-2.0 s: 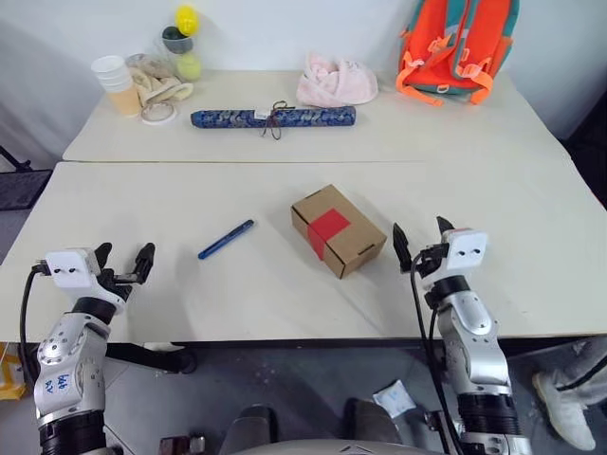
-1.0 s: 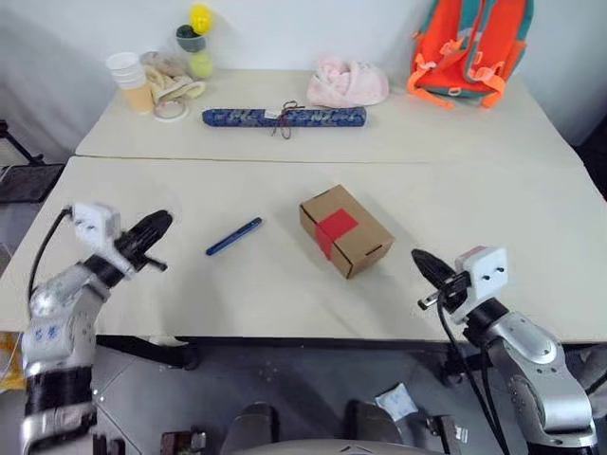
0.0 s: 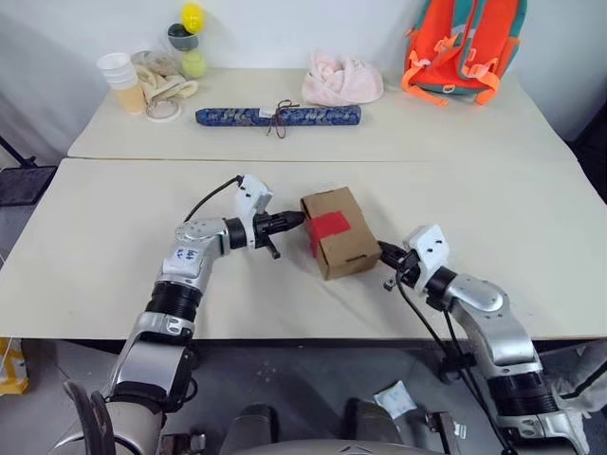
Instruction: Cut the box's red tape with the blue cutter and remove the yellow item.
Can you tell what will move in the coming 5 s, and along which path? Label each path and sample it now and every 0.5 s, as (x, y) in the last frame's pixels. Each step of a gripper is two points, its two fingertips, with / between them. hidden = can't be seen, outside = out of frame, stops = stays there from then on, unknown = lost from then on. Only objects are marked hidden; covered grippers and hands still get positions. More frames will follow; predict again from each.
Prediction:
cardboard box with red tape: (340, 234) (338, 259) (341, 259) (344, 249) (343, 250) (341, 250) (342, 251) (342, 251) (342, 251) (342, 251) (348, 251)
blue cutter: hidden hidden (232, 237) hidden (232, 237) (230, 237) (230, 237) (230, 237) (230, 237) (230, 235) (260, 304)
left gripper: (304, 215)/(304, 218) (302, 203)/(302, 206) (282, 282)/(282, 284) (301, 229)/(301, 232) (285, 222)/(285, 225) (236, 253)/(240, 259) (88, 270)/(114, 291) (154, 240)/(179, 266) (212, 228)/(233, 249) (221, 241)/(223, 247) (247, 299)/(243, 309)
right gripper: (377, 246)/(378, 242) (333, 297)/(334, 294) (407, 243)/(409, 240) (384, 277)/(385, 274) (386, 291)/(387, 287) (412, 258)/(417, 246) (416, 293)/(425, 242) (413, 292)/(425, 230) (400, 285)/(418, 224) (400, 288)/(419, 228) (387, 321)/(398, 264)

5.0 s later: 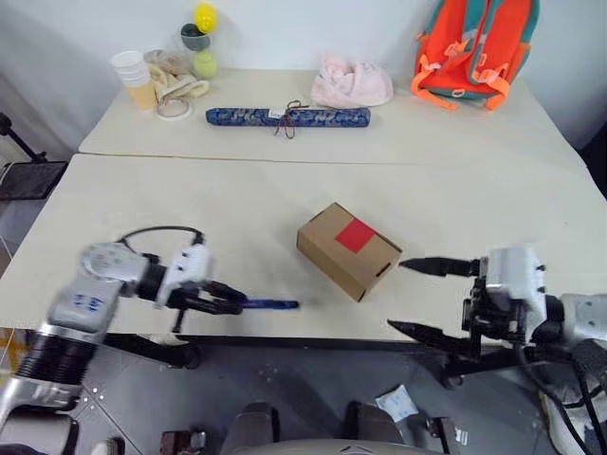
blue cutter: (260, 304) (336, 320) (345, 318) (345, 318) (345, 318) (345, 315) (358, 303) (362, 302) (362, 302) (362, 302) (400, 322)
left gripper: (247, 299)/(243, 309) (321, 312)/(317, 323) (325, 310)/(322, 322) (325, 310)/(322, 322) (326, 310)/(323, 322) (324, 305)/(320, 318) (337, 293)/(333, 306) (341, 291)/(337, 305) (341, 293)/(337, 306) (340, 293)/(336, 306) (306, 257)/(303, 280)
right gripper: (387, 321)/(398, 264) (379, 319)/(379, 316) (364, 318)/(364, 313) (356, 319)/(355, 313) (340, 319)/(340, 313) (362, 322)/(366, 308) (364, 316)/(379, 303) (357, 306)/(364, 300) (352, 305)/(358, 300) (352, 304)/(357, 300) (413, 328)/(418, 322)

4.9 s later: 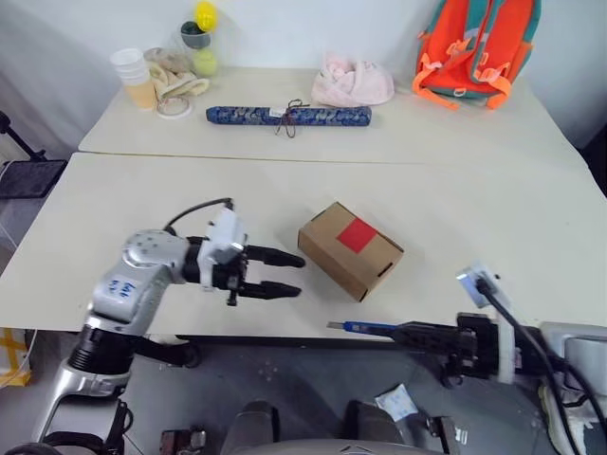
blue cutter: (377, 329) (488, 296) (414, 205) (386, 207) (383, 216) (381, 204) (378, 209) (377, 216) (379, 215) (380, 208) (381, 201)
left gripper: (305, 263)/(302, 291) (307, 235)/(307, 238) (342, 231)/(341, 234) stops
right gripper: (390, 334)/(396, 328) (505, 304)/(509, 299) (415, 211)/(423, 201) (384, 212)/(392, 202) (381, 220)/(388, 211) (378, 209)/(386, 199) (376, 215)/(384, 206) (378, 223)/(386, 213) (379, 222)/(388, 212) (380, 215)/(389, 206) (380, 209)/(390, 199)

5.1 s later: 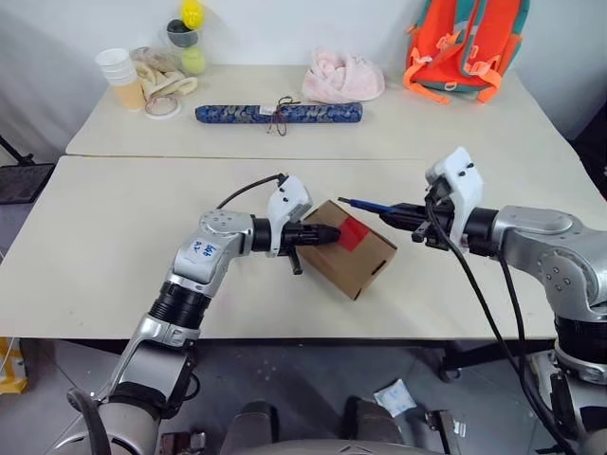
blue cutter: (379, 209) (378, 216) (377, 206) (376, 216) (381, 222) (388, 225) (421, 250) (457, 253) (501, 244) (501, 253) (503, 254)
left gripper: (340, 232)/(340, 235) (340, 232)/(340, 235) (340, 232)/(339, 235) (340, 232)/(339, 235) (340, 233)/(339, 236) (341, 234)/(340, 238) (341, 234)/(340, 238) (324, 232)/(323, 235) (295, 228)/(295, 231) (269, 261)/(269, 264) (297, 267)/(296, 270)
right gripper: (378, 216)/(388, 207) (377, 222)/(387, 212) (376, 212)/(385, 203) (377, 223)/(385, 213) (381, 229)/(390, 220) (388, 233)/(397, 222) (423, 260)/(436, 249) (459, 264)/(472, 254) (498, 254)/(508, 248) (469, 254)/(494, 234) (395, 243)/(396, 240)

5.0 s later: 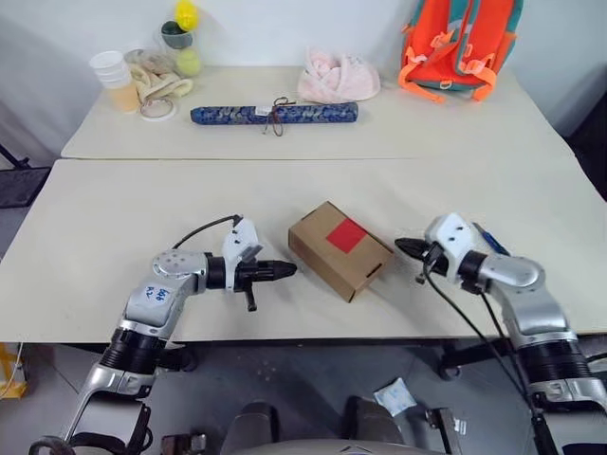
cardboard box with red tape: (340, 250) (325, 263) (311, 268) (311, 268) (309, 268) (309, 268) (309, 268) (309, 268) (320, 269) stops
left gripper: (297, 267)/(296, 270) (290, 265)/(290, 268) (277, 267)/(276, 270) (292, 245)/(291, 248) (319, 246)/(318, 248) (319, 247)/(318, 250) stops
right gripper: (395, 243)/(396, 240) (363, 280)/(364, 275) (343, 300)/(344, 295) (357, 274)/(371, 256) (340, 264)/(360, 250) (341, 261)/(363, 249) (332, 243)/(354, 233) (336, 257)/(357, 246) (352, 273)/(373, 264) (358, 281)/(376, 270) (365, 273)/(379, 265)

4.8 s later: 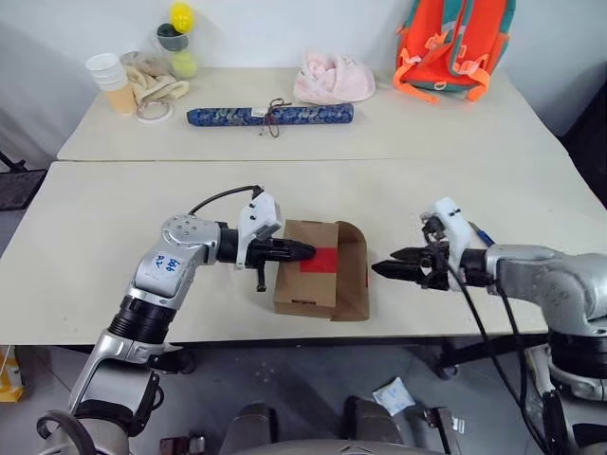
cardboard box with red tape: (320, 271) (320, 271) (319, 271) (319, 270) (384, 275) (440, 265) (444, 264) (436, 261) (440, 257) (435, 258) (432, 257)
blue cutter: (501, 254) (499, 253) (499, 253) (499, 253) (509, 257) (513, 259) (513, 259) (513, 259) (519, 262) stops
yellow item: hidden hidden hidden hidden hidden hidden (447, 276) (431, 274) (437, 269) (423, 269) (405, 268)
left gripper: (316, 249)/(315, 252) (315, 249)/(314, 252) (314, 249)/(313, 252) (314, 249)/(313, 253) (368, 269)/(367, 273) (401, 274)/(400, 277) (392, 268)/(391, 271) (354, 257)/(354, 260) (359, 263)/(358, 266) (418, 275)/(416, 279) (418, 281)/(416, 285)
right gripper: (371, 267)/(390, 255) (357, 282)/(363, 280) (344, 286)/(351, 285) (338, 282)/(341, 283) (399, 276)/(403, 278) (460, 256)/(463, 258) (460, 255)/(463, 257) (456, 249)/(459, 251) stops

